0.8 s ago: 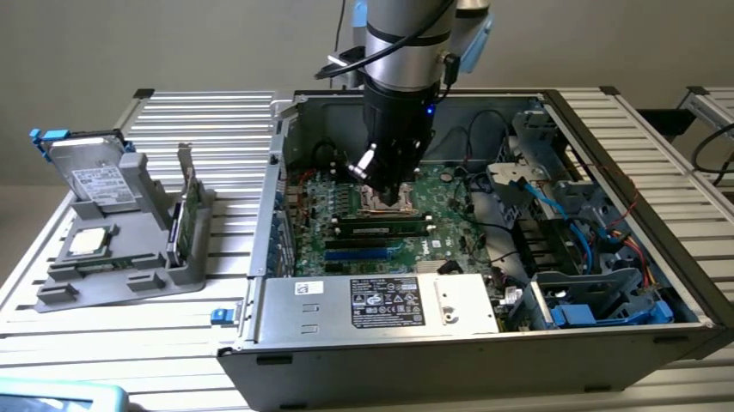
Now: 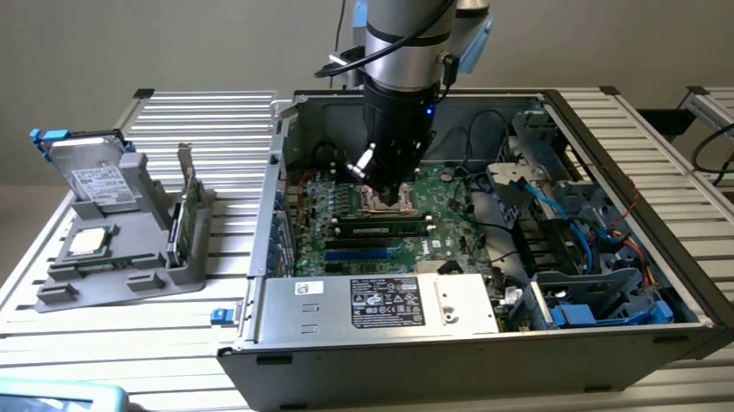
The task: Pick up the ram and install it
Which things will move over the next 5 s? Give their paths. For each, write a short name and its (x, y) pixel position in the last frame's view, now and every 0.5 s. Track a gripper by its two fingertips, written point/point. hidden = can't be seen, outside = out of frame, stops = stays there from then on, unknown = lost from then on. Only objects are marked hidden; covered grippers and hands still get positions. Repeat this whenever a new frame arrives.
gripper: (388, 199)/(387, 199) (388, 199)/(387, 200) (388, 200)/(387, 200) (388, 199)/(387, 199) (388, 194)/(388, 194) (389, 188)/(389, 188) (390, 182)/(390, 182) (391, 175)/(390, 175) stops

